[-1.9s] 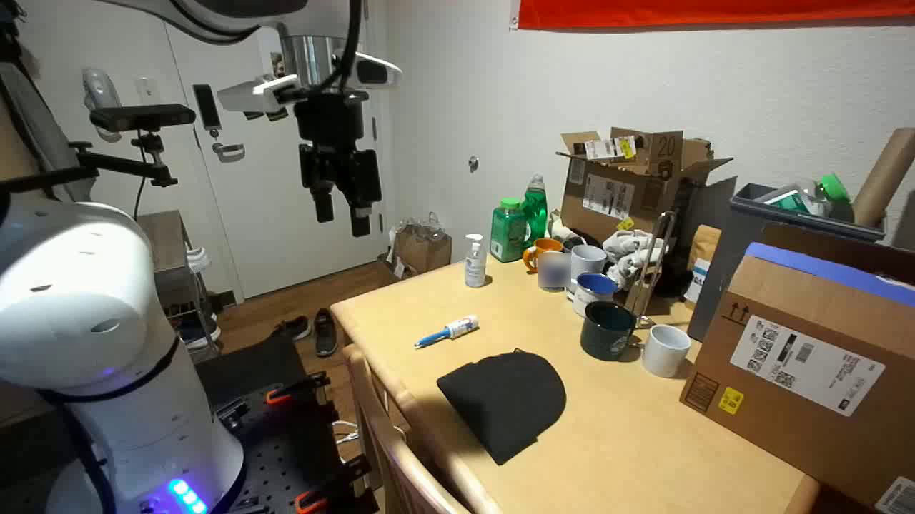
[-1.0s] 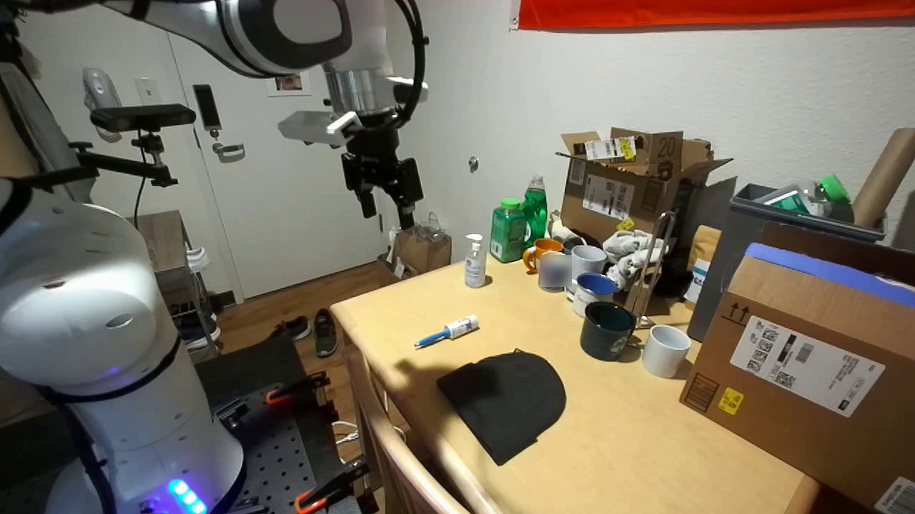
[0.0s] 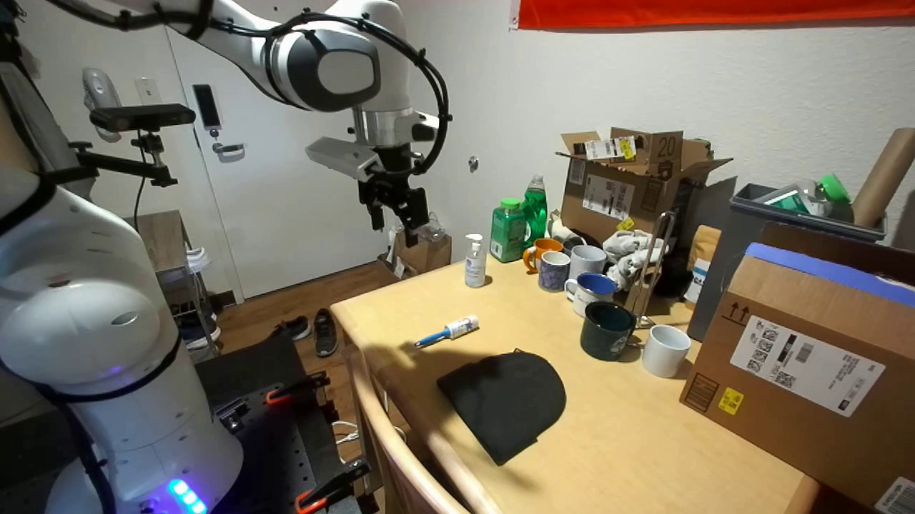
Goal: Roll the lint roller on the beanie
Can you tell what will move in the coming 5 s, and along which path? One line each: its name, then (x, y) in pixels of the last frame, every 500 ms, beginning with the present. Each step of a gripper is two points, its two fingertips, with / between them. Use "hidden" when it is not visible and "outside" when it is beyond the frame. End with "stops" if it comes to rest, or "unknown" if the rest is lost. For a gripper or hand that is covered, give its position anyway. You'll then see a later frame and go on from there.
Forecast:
gripper: (413, 244)/(381, 229) (418, 277)/(389, 259) (422, 312)/(393, 294) (424, 320)/(396, 302) (425, 324)/(402, 302) (424, 345)/(403, 322) (430, 348)/(410, 328) (434, 351)/(415, 332) (432, 347)/(422, 337) stops

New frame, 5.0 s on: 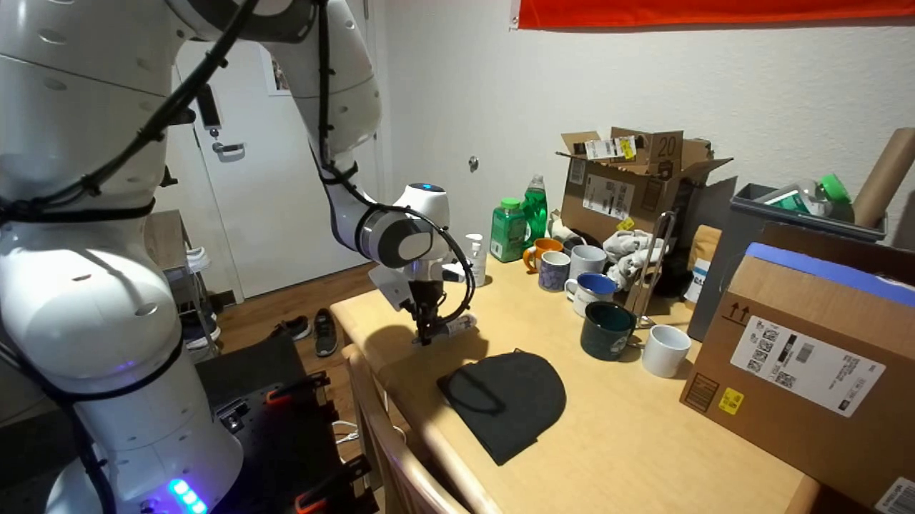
lint roller with blue handle: (446, 330) (447, 318) (463, 324) (470, 341) (470, 344) (471, 341) (476, 328) (481, 341) (485, 354) (492, 366) (500, 373)
gripper: (427, 343)/(425, 340) (428, 332)/(425, 330) (443, 337)/(440, 334) (445, 354)/(443, 351) (445, 361)/(442, 357) (444, 353)/(442, 350) (451, 342)/(450, 339) (457, 349)/(455, 346) (457, 365)/(455, 361) (465, 382)/(463, 378) (472, 388)/(470, 384)

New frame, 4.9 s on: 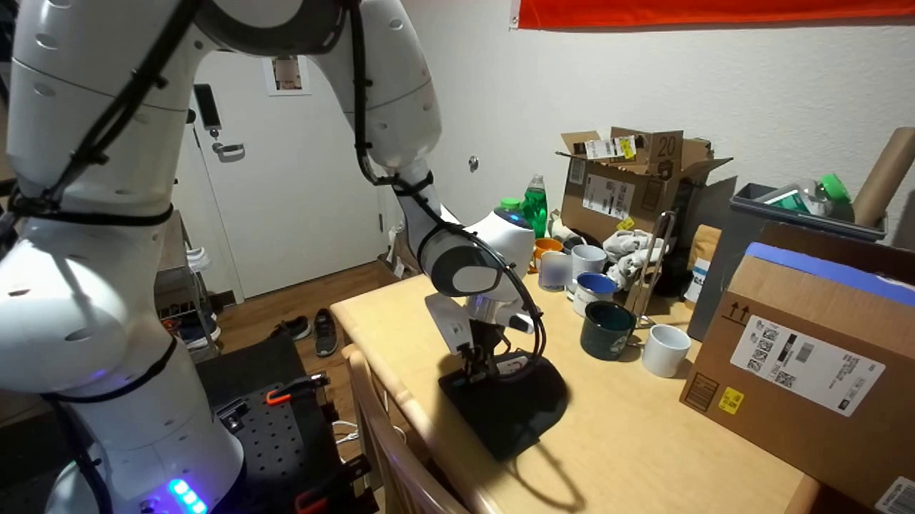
lint roller with blue handle: (497, 370) (507, 382) (514, 389) (521, 395) (528, 402) (534, 409) (540, 416) (546, 422) (538, 414) (530, 406) (519, 395)
black beanie: (508, 401) (511, 404) (513, 408) (515, 413) (517, 418) (518, 419) (519, 419) (519, 420) (517, 416) (515, 412) (508, 405)
gripper: (470, 388)/(468, 384) (480, 397)/(477, 392) (488, 412)/(485, 407) (493, 424)/(491, 419) (503, 421)/(500, 416) (503, 419)/(500, 414) (504, 427)/(501, 422) (517, 441)/(514, 435) (521, 457)/(518, 451) (510, 434)/(507, 428) (499, 419)/(495, 414)

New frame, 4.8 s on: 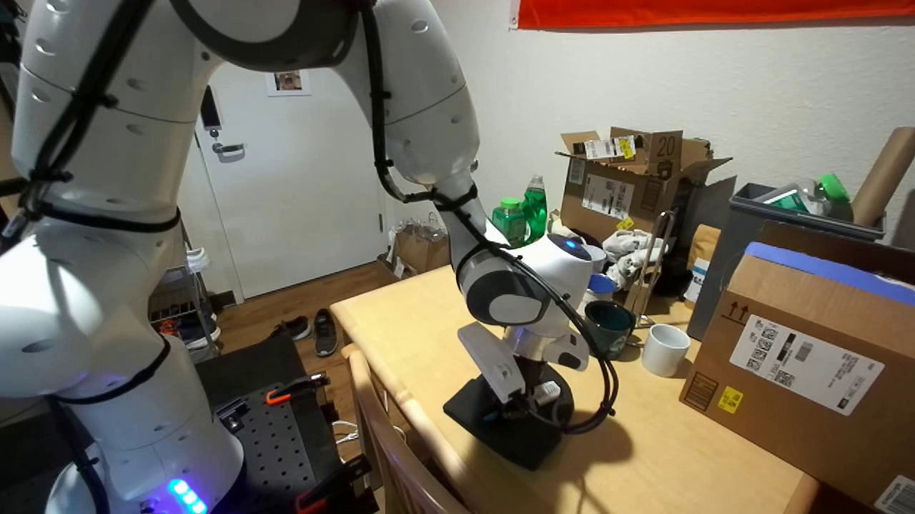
lint roller with blue handle: (525, 401) (509, 384) (494, 368) (480, 348) (473, 341) (473, 344) (484, 364) (496, 384) (500, 391) (493, 378) (485, 366)
black beanie: (513, 410) (501, 398) (489, 387) stops
gripper: (501, 422)/(498, 417) (493, 413)/(490, 409) (469, 388)/(466, 384) (455, 362)/(453, 359) (449, 354)/(446, 350) (449, 355)/(447, 351) (460, 371)/(458, 367) (469, 395)/(467, 390) (479, 414)/(477, 409) (477, 410)/(475, 404) (462, 385)/(460, 380)

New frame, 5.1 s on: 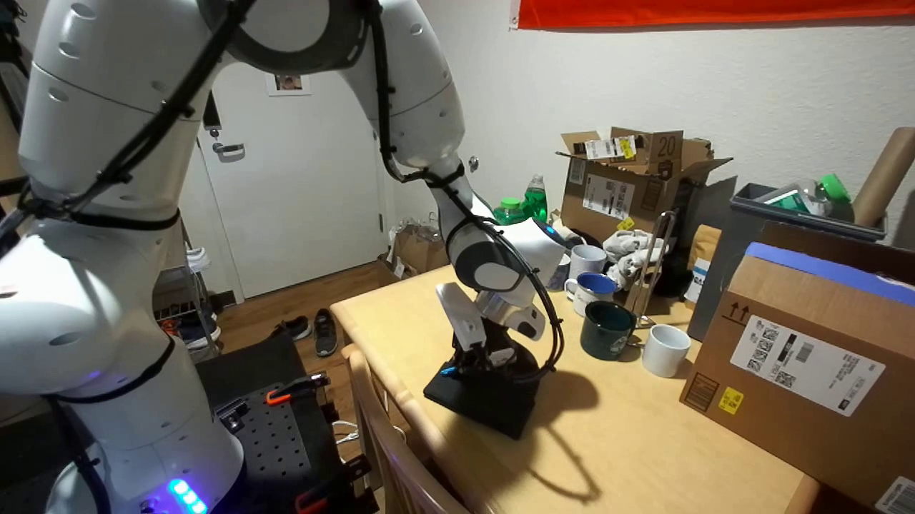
lint roller with blue handle: (483, 363) (463, 344) (445, 326) (441, 323) (449, 331) (453, 338) (456, 346) (460, 350) (464, 352) (469, 353) (471, 362)
black beanie: (488, 387) (486, 381) (485, 376) (485, 377) (485, 378) (488, 389) (490, 400) stops
gripper: (456, 377)/(454, 372) (437, 350)/(435, 347) (425, 340)/(422, 337) (421, 335)/(418, 332) (432, 344)/(430, 341) (436, 358)/(434, 355) (438, 364)/(436, 359) (433, 362)/(431, 357) (434, 352)/(432, 348) (444, 363)/(443, 359) (443, 373)/(442, 368)

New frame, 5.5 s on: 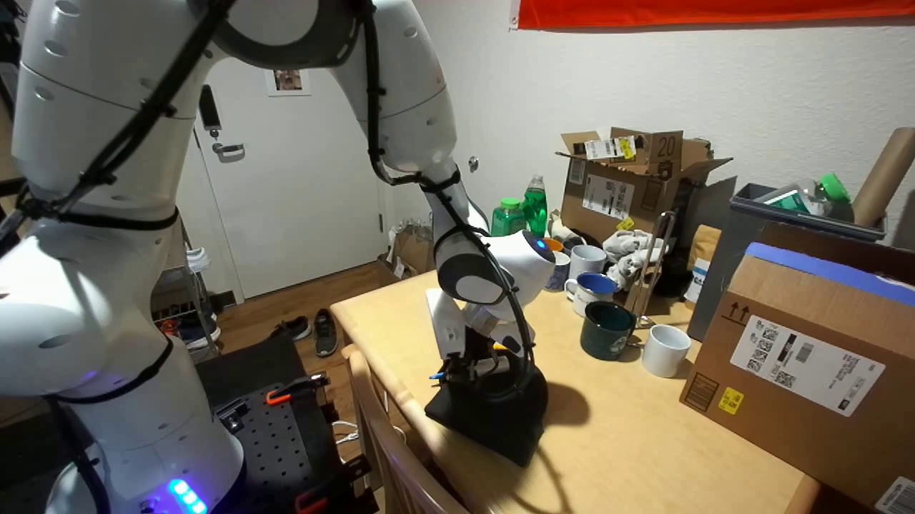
lint roller with blue handle: (473, 370) (481, 378) (483, 393) (485, 409) (486, 425) (488, 428) (479, 391) (465, 347) (455, 320) stops
black beanie: (492, 405) (500, 412) (504, 416) (507, 420) (510, 424) stops
gripper: (445, 382)/(443, 378) (451, 388)/(450, 383) (455, 398)/(454, 393) (453, 409)/(452, 403) (455, 422)/(454, 416) (456, 428)/(456, 421) (451, 399)/(450, 394) (437, 358)/(436, 353) (429, 327)/(427, 323) (426, 317)/(424, 314) (436, 328)/(434, 325)

